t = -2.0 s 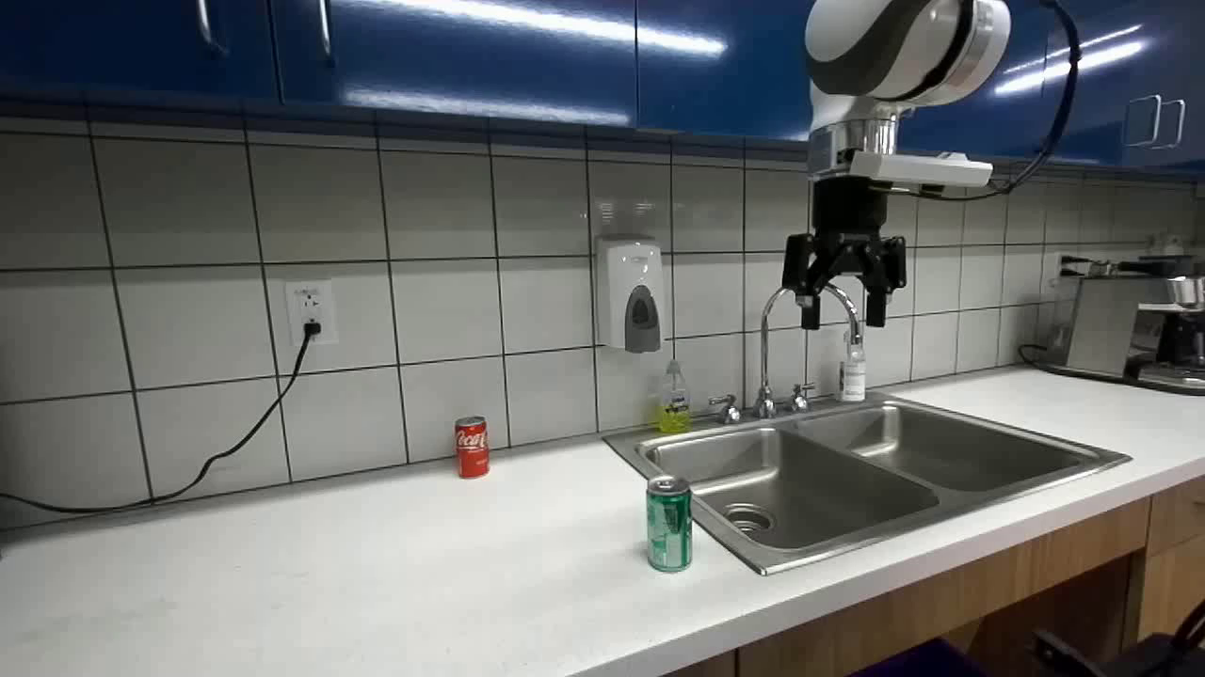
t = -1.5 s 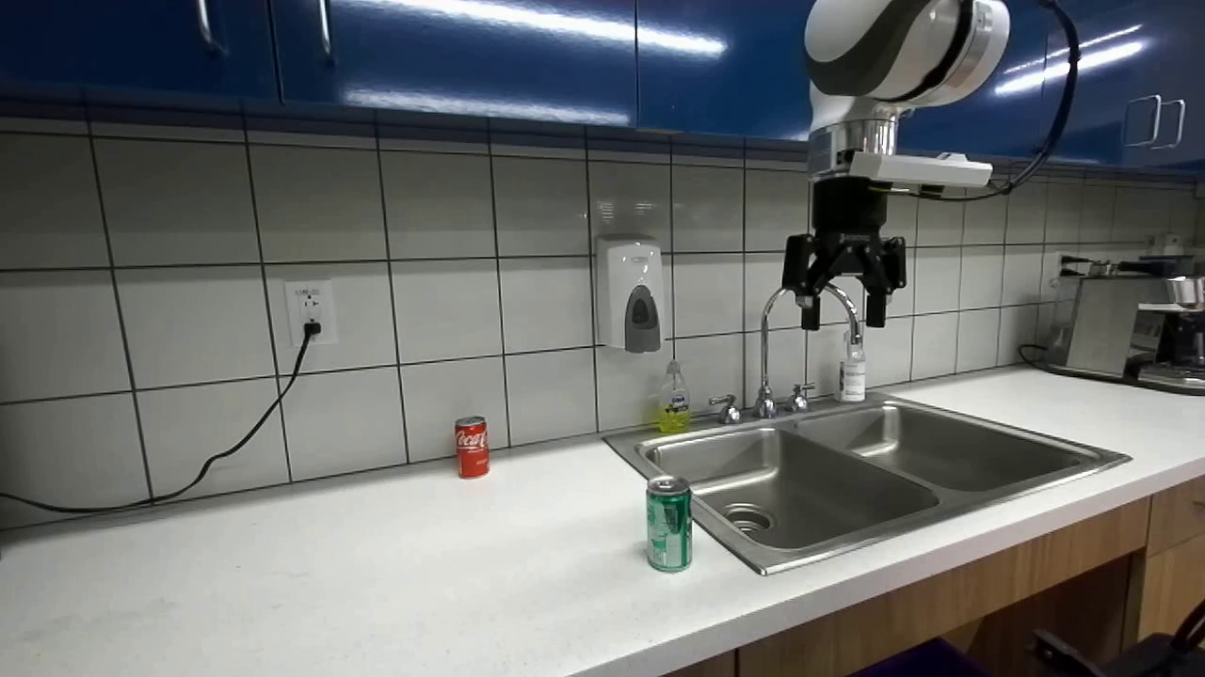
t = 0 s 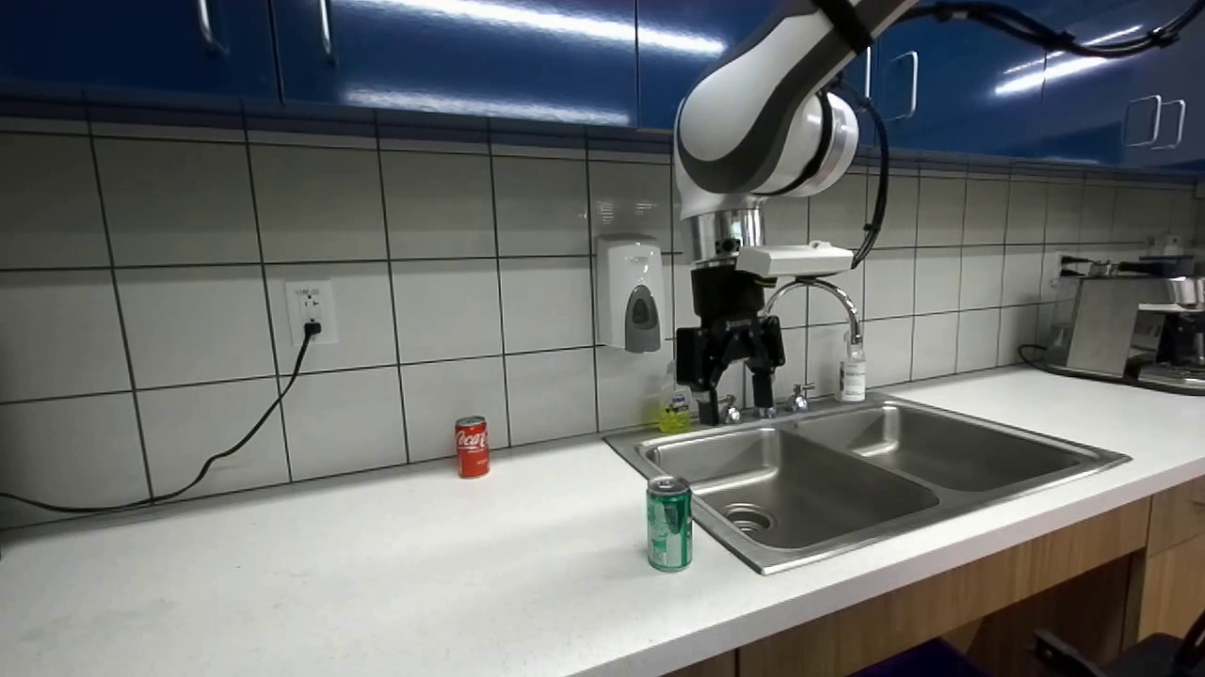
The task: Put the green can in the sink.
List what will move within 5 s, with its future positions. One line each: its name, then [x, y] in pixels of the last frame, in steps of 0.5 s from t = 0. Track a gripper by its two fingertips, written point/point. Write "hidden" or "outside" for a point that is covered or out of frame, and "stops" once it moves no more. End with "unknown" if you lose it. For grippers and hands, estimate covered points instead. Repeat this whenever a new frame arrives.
green soda can: [668, 525] [668, 525] [668, 525] [668, 525] [668, 525] [668, 525] [668, 525] [668, 525] [668, 524] [674, 509] [685, 480]
gripper: [759, 406]/[713, 423] [739, 443]/[692, 460] [724, 458]/[678, 474] [713, 477]/[669, 495] [702, 487]/[659, 505] [695, 494]/[653, 512] [691, 498]/[649, 516] [689, 500]/[649, 519] [682, 510]/[655, 524] [680, 499]/[653, 512] [681, 465]/[654, 478]

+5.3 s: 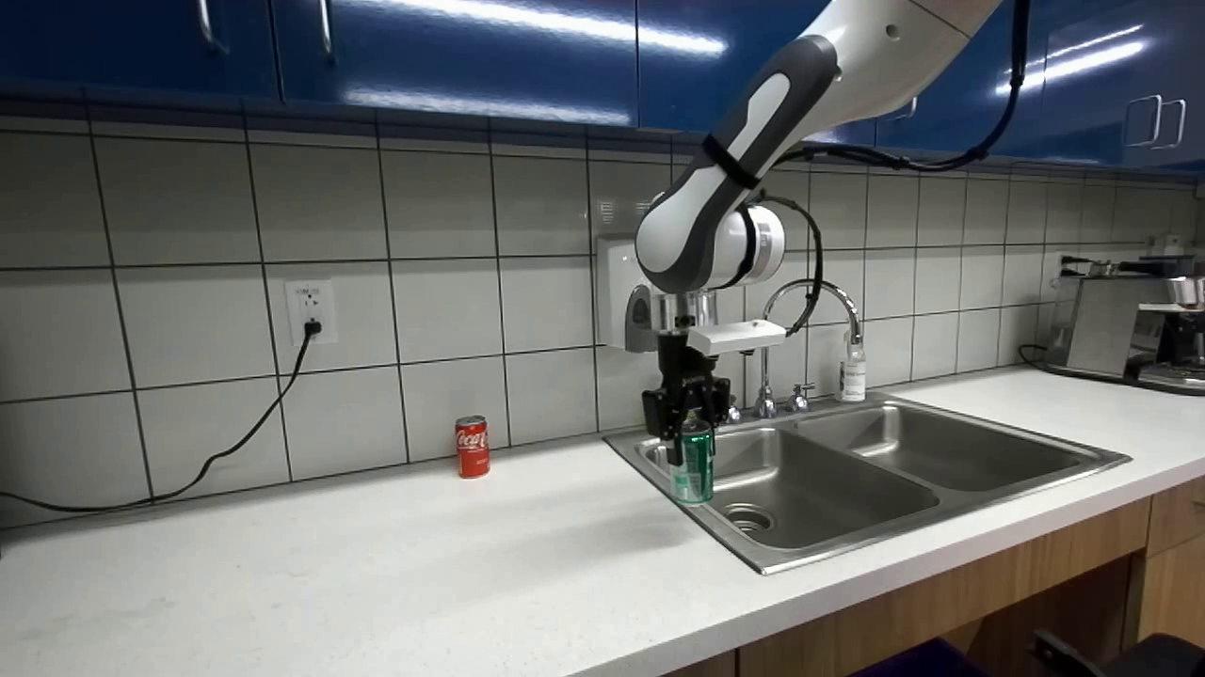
green soda can: [693, 461] [756, 442] [799, 436] [808, 456] [807, 486] [804, 506] [801, 519] stops
gripper: [705, 453]/[677, 464] [779, 433]/[748, 440] [816, 430]/[785, 434] [823, 452]/[792, 455] [825, 480]/[793, 483] [818, 506]/[786, 508] [817, 522]/[785, 524] [817, 526]/[784, 528] [825, 520]/[777, 524] [822, 482]/[775, 485] [818, 444]/[771, 448]

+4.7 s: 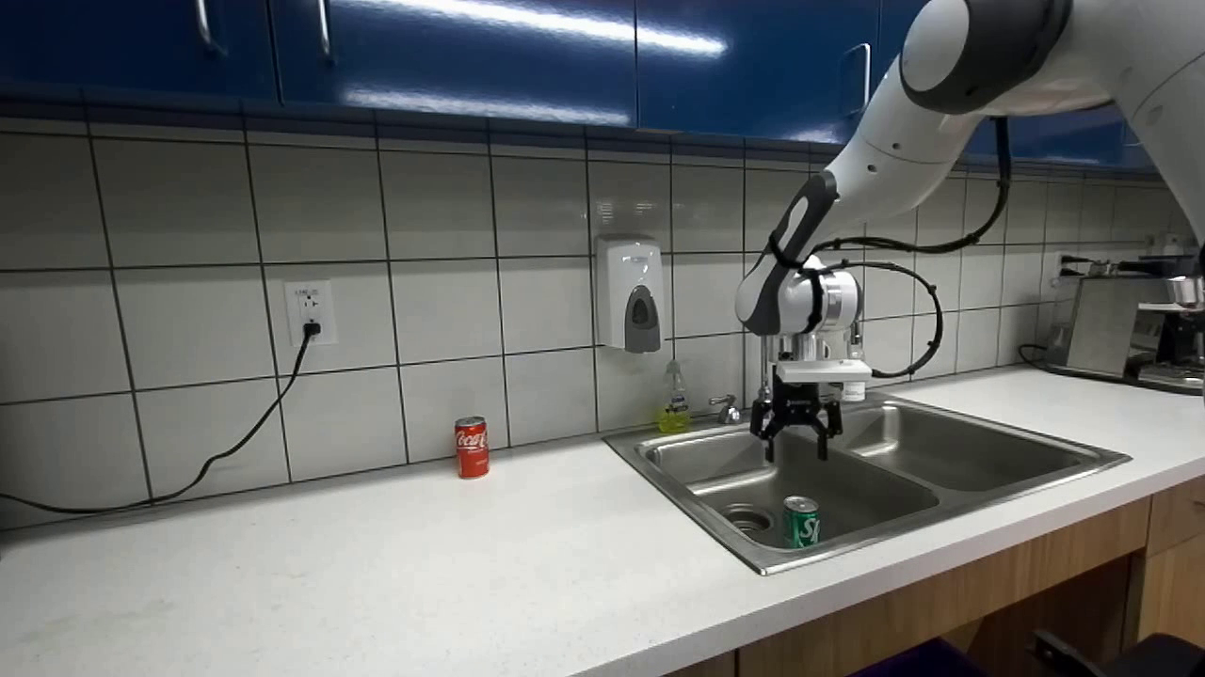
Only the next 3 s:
gripper: [820, 459]/[773, 462] [813, 437]/[766, 443] [815, 423]/[765, 431] [825, 422]/[774, 430] stops

